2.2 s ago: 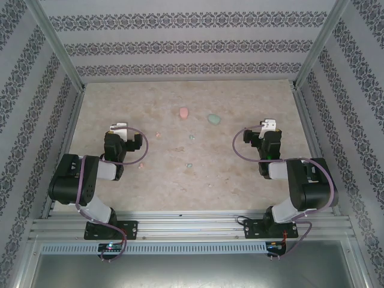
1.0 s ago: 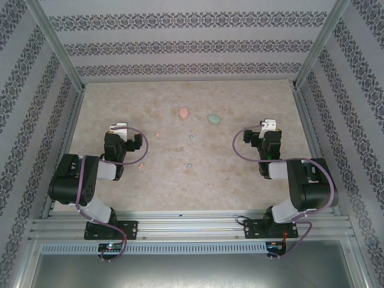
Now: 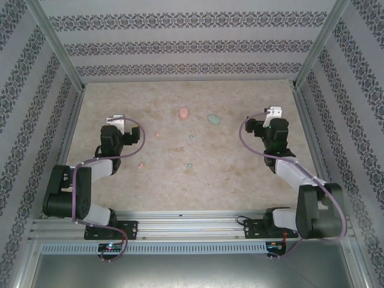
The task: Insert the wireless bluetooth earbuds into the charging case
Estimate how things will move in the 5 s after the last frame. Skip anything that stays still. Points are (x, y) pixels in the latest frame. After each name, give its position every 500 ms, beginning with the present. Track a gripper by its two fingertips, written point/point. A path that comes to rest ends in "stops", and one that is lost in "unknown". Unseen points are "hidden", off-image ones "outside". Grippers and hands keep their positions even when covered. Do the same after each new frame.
pink charging case: (184, 112) (184, 112) hidden hidden hidden hidden (193, 128) (195, 130) (200, 136) (199, 131) (196, 123)
robot's left gripper: (113, 126)/(134, 126) (140, 104)/(158, 104) (173, 110)/(190, 112) (175, 110)/(191, 112) (178, 113)/(188, 116) (181, 120)/(187, 123) (187, 128)/(191, 132) (195, 133)/(198, 139) (199, 136)/(201, 141) (196, 136)/(200, 144) (183, 116)/(195, 132)
robot's right gripper: (252, 117)/(274, 118) (241, 120)/(261, 124) (231, 126)/(249, 132) (230, 127)/(248, 132) (230, 127)/(247, 133) (230, 124)/(247, 131) (222, 121)/(235, 129) (202, 132)/(214, 139) (200, 133)/(208, 140) (197, 136)/(200, 139) (196, 123)/(197, 127)

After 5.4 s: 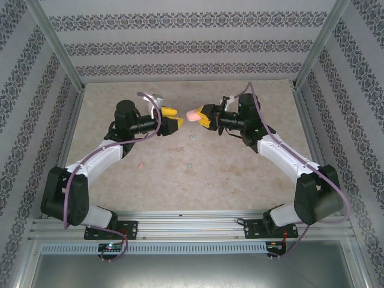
pink charging case: (194, 116) (189, 113) (189, 111) (189, 112) (187, 117) (185, 123) (184, 126) (184, 126) (183, 126) (182, 125) (181, 123)
robot's left gripper: (176, 112)/(182, 120) (183, 111)/(187, 119) (187, 111)/(189, 116) (188, 112)/(189, 116) (184, 115)/(186, 120) (183, 125)/(183, 130) (182, 127)/(182, 132) (182, 128)/(182, 133) (181, 128)/(181, 133) (181, 129)/(181, 134) (179, 127)/(180, 132)
robot's right gripper: (196, 113)/(197, 117) (192, 110)/(192, 115) (191, 109)/(191, 114) (189, 108)/(190, 117) (199, 106)/(205, 114) (198, 124)/(206, 117) (186, 134)/(191, 123) (185, 132)/(189, 125) (184, 129)/(187, 124) (181, 119)/(186, 116) (181, 112)/(190, 115)

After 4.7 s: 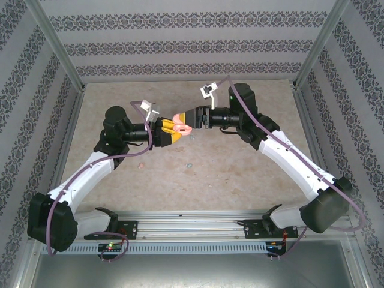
pink charging case: (182, 125) (180, 122) (172, 118) (156, 117) (144, 123) (135, 126) (129, 129) (128, 131) (127, 133) (130, 133) (146, 131)
pink earbud: (141, 166) (141, 166) (141, 166) (141, 166) (141, 166) (141, 166) (141, 166) hidden hidden (155, 167) hidden
robot's left gripper: (180, 129)/(180, 134) (178, 125)/(179, 130) (176, 122)/(178, 128) (155, 124)/(158, 128) (142, 131)/(147, 135) (135, 133)/(140, 137) (127, 134)/(133, 138) (126, 137)/(133, 141) (126, 137)/(133, 141) (129, 139)/(135, 143) (142, 134)/(147, 139)
robot's right gripper: (180, 117)/(187, 116) (183, 112)/(192, 116) (186, 116)/(195, 122) (190, 125)/(200, 130) (169, 144)/(176, 147) (149, 159)/(154, 160) (144, 160)/(149, 160) (140, 163)/(146, 163) (140, 165)/(145, 164) (150, 166)/(152, 165) (182, 150)/(184, 150)

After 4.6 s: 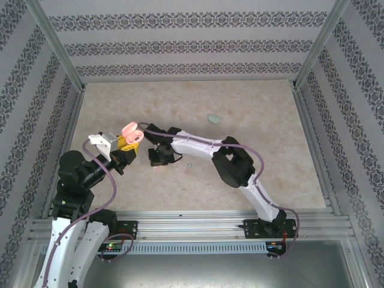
pink charging case: (132, 133) (150, 131) (167, 130) (176, 130) (176, 130) (175, 130) hidden hidden (175, 130) (166, 129) (154, 128)
robot's left gripper: (132, 138)/(137, 143) (144, 133)/(148, 138) (167, 134)/(171, 139) (175, 133)/(178, 138) (173, 132)/(177, 138) (173, 132)/(177, 138) (174, 134)/(178, 140) (174, 134)/(178, 140) (174, 133)/(178, 138) (172, 132)/(176, 137) (153, 129)/(158, 133)
robot's right gripper: (156, 164)/(158, 164) (187, 147)/(189, 147) (199, 135)/(202, 135) (187, 133)/(189, 133) (177, 131)/(180, 131) (175, 132)/(177, 132) (173, 132)/(177, 132) (172, 133)/(179, 133) (172, 132)/(180, 132) (190, 124)/(197, 125) (188, 118)/(194, 120)

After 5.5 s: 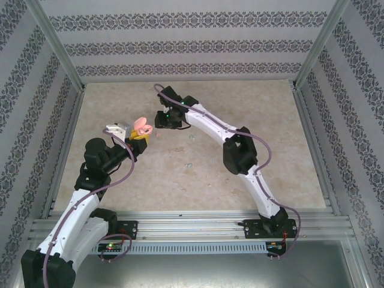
pink charging case: (143, 126) (142, 128) (142, 128) (142, 128) (143, 129) (150, 130) (154, 131) (157, 131) stops
pink earbud: (142, 131) (141, 133) (142, 133) (141, 133) (143, 134) (149, 135) (153, 136) (155, 136) stops
pink earbud: (158, 134) (158, 134) hidden hidden (181, 149) (195, 153) (203, 156) hidden hidden hidden hidden
robot's left gripper: (142, 132)/(147, 135) (141, 134)/(146, 137) (141, 134)/(146, 137) (141, 134)/(146, 137) (142, 135)/(147, 138) (148, 136)/(152, 139) (154, 136)/(158, 139) (157, 137)/(161, 140) stops
robot's right gripper: (160, 125)/(166, 125) (157, 130)/(163, 128) (154, 133)/(160, 131) (160, 135)/(162, 135) (181, 145)/(183, 145) (211, 153)/(215, 154) (211, 151)/(217, 152) (202, 158)/(203, 158) (205, 160)/(206, 160) (207, 153)/(209, 153) (210, 151)/(212, 151)

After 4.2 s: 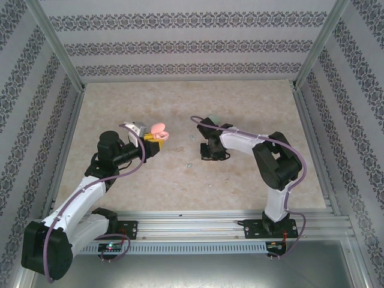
pink charging case: (160, 131) (160, 131) (160, 131) (160, 131) (160, 132) (166, 134) (171, 136) (175, 137) stops
pink earbud: (158, 136) (158, 136) (158, 136) (158, 136) (158, 137) (163, 138) (168, 140) (171, 141) stops
robot's left gripper: (158, 137)/(162, 140) (158, 137)/(162, 140) (158, 137)/(162, 140) (158, 137)/(162, 141) (158, 137)/(162, 141) (162, 138)/(165, 142) (172, 140)/(174, 145) stops
robot's right gripper: (208, 158)/(209, 158) (207, 151)/(209, 151) (205, 150)/(209, 150) (202, 153)/(207, 153) (203, 154)/(206, 154) (207, 145)/(209, 145) (193, 136)/(194, 135) (183, 136)/(184, 135) (180, 138)/(181, 138) stops

